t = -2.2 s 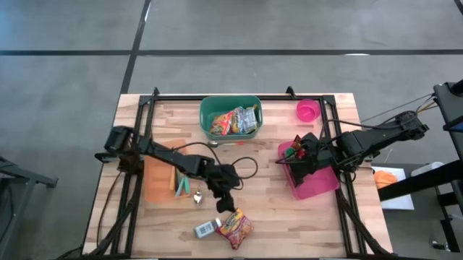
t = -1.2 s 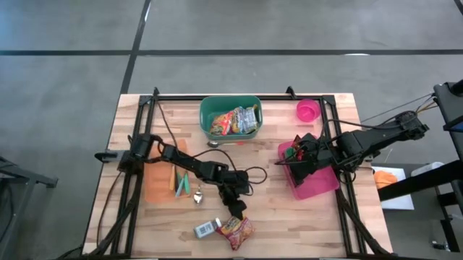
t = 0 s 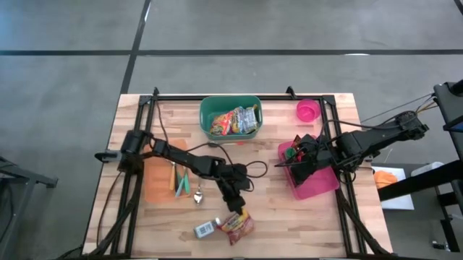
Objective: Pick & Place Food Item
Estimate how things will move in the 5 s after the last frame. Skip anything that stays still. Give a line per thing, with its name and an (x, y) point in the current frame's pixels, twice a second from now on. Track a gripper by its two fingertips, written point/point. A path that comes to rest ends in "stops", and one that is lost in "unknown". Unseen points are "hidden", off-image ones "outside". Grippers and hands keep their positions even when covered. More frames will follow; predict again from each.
red and yellow snack bag: (237, 226) (244, 198) (240, 162) (223, 119) (211, 105) (211, 111) (211, 117) stops
robot's left gripper: (240, 215)/(240, 215) (247, 199)/(247, 199) (240, 157)/(240, 157) (224, 111)/(224, 111) (211, 99)/(211, 99) (215, 104)/(215, 104) (216, 114)/(216, 114) (213, 112)/(219, 114) (210, 113)/(220, 117) (200, 142)/(205, 153) (205, 170)/(198, 182)
robot's right gripper: (292, 165)/(302, 153) (293, 165)/(304, 154) (293, 164)/(303, 152) (291, 162)/(302, 152) (289, 162)/(301, 153) (285, 163)/(297, 154) (285, 164)/(296, 155) (284, 164)/(296, 156) (283, 166)/(293, 156) (270, 168)/(278, 155) (256, 171)/(264, 161)

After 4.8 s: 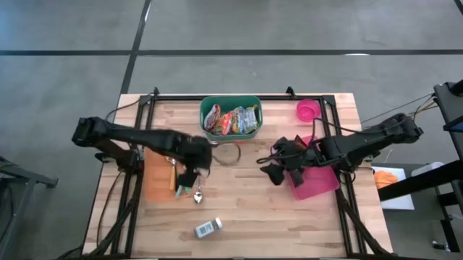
silver spoon: (198, 185) (198, 185) (198, 185) (198, 185) (198, 185) hidden hidden (207, 163) (188, 147) (171, 157) (159, 165)
robot's left gripper: (204, 161)/(200, 174) (202, 177)/(193, 187) (203, 176)/(195, 186) (202, 184)/(198, 188) (201, 185)/(200, 186) (202, 186)/(202, 186) (207, 186)/(207, 186) (211, 166)/(211, 166) (190, 144)/(190, 144) (168, 146)/(168, 146) (163, 156)/(163, 156)
robot's right gripper: (261, 169)/(269, 158) (251, 172)/(259, 162) (248, 172)/(255, 160) stops

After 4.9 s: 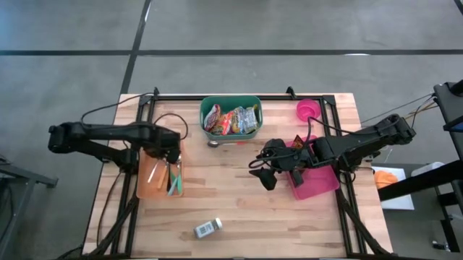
silver spoon: (158, 165) (163, 168) (163, 170) stops
robot's left gripper: (160, 154)/(160, 154) (166, 158)/(166, 158) (167, 160)/(167, 160) (167, 161)/(168, 161) (167, 159)/(175, 162) (173, 153)/(181, 159) (181, 152)/(187, 161) (179, 157)/(184, 166) stops
robot's right gripper: (250, 172)/(256, 159) (249, 173)/(256, 159) (248, 172)/(255, 158) (248, 171)/(255, 158) (248, 171)/(255, 158) (248, 161)/(254, 150) (238, 156)/(240, 151) (227, 149)/(227, 149) (227, 140)/(227, 139) (228, 136)/(228, 136) (223, 145)/(223, 144)

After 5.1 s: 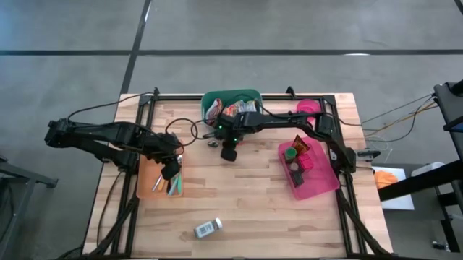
robot's right gripper: (223, 147)/(223, 147) (222, 150)/(223, 143) (223, 149)/(224, 142) (225, 151)/(225, 144) (223, 146)/(225, 139) (218, 156)/(218, 148) (219, 151)/(220, 144) (219, 143)/(219, 143) (222, 141)/(222, 141) (226, 145)/(226, 145) (229, 156)/(229, 156)

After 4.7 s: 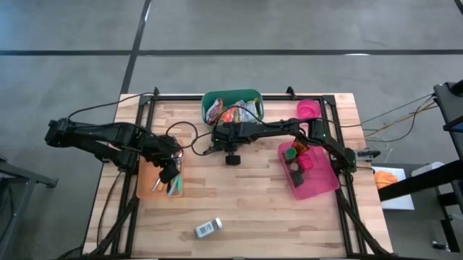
pink-handled spoon: hidden hidden hidden (228, 162) (228, 162) (228, 161) (227, 162) (222, 150) (216, 135) (209, 129) (205, 130)
robot's left gripper: (175, 164)/(179, 173) (175, 165)/(179, 173) (175, 165)/(179, 173) (175, 166)/(178, 174) (175, 166)/(178, 175) (175, 166)/(178, 175) (174, 166)/(178, 175) (175, 165)/(178, 173) (191, 154)/(193, 159) (209, 145)/(210, 153) (207, 125)/(210, 138)
robot's right gripper: (227, 148)/(227, 148) (229, 159)/(229, 159) (230, 163)/(230, 161) (222, 161)/(224, 154) (224, 163)/(226, 158) (225, 160)/(225, 160) (222, 161)/(222, 161) (218, 156)/(218, 156) (215, 139)/(215, 139) (208, 129)/(208, 129) (200, 127)/(200, 127)

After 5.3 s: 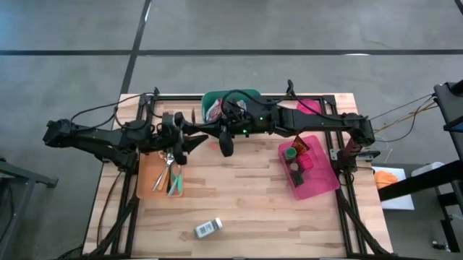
pink-handled spoon: (202, 131) (202, 131) (201, 131) (201, 130) (194, 131) (170, 139) (166, 156) (168, 160) (167, 170) (167, 174) (168, 174)
robot's left gripper: (208, 127)/(209, 137) (208, 133)/(208, 134) (208, 134)/(208, 134) (208, 136)/(208, 136) (202, 135)/(202, 135) (173, 146)/(173, 146) (164, 162)/(164, 162) (166, 165)/(166, 165) (167, 169)/(167, 169) (169, 172)/(169, 172) (165, 172)/(172, 175)
robot's right gripper: (200, 129)/(200, 129) (200, 131)/(200, 131) (199, 131)/(199, 131) (199, 132)/(199, 131) (198, 136)/(200, 127) (205, 145)/(207, 135) (220, 170)/(218, 158) (228, 193)/(224, 182) (231, 208)/(225, 197) (228, 214)/(222, 204) (223, 218)/(216, 207)

